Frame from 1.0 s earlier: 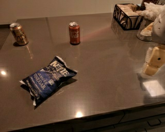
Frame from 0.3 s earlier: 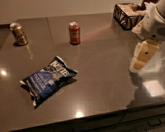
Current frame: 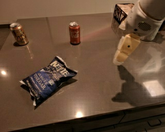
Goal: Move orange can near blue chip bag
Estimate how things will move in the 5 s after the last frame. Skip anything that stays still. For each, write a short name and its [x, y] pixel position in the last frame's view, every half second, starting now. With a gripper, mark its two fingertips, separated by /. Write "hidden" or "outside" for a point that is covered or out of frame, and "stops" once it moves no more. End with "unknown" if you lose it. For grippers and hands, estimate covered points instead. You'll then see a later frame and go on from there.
robot gripper: [117, 63]/[120, 27] [95, 55]/[104, 22] [75, 49]/[87, 20] [60, 46]/[74, 18] [47, 44]/[63, 17] [37, 42]/[54, 17] [31, 39]/[48, 16] [28, 36]/[45, 15] [23, 36]/[40, 15] [18, 36]/[35, 16] [13, 38]/[30, 17]

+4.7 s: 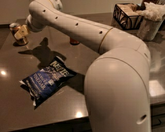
orange LaCroix can: [19, 34] [19, 34] [18, 34] [18, 33] [17, 33] [15, 34] [16, 38] [19, 43] [23, 49] [28, 53] [31, 55]
robot gripper: [16, 37]/[34, 16] [11, 38]/[29, 17] [9, 37]/[25, 20] [8, 35]/[22, 23] [7, 33]/[19, 27] [5, 34]/[17, 27] [5, 38]/[18, 31] [6, 44]/[20, 36] [11, 49]/[24, 41] [16, 53]/[29, 45] [20, 55]/[33, 47]

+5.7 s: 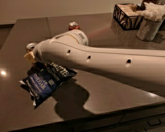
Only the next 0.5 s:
robot gripper: [26, 57]/[38, 49] [23, 61]/[42, 46]

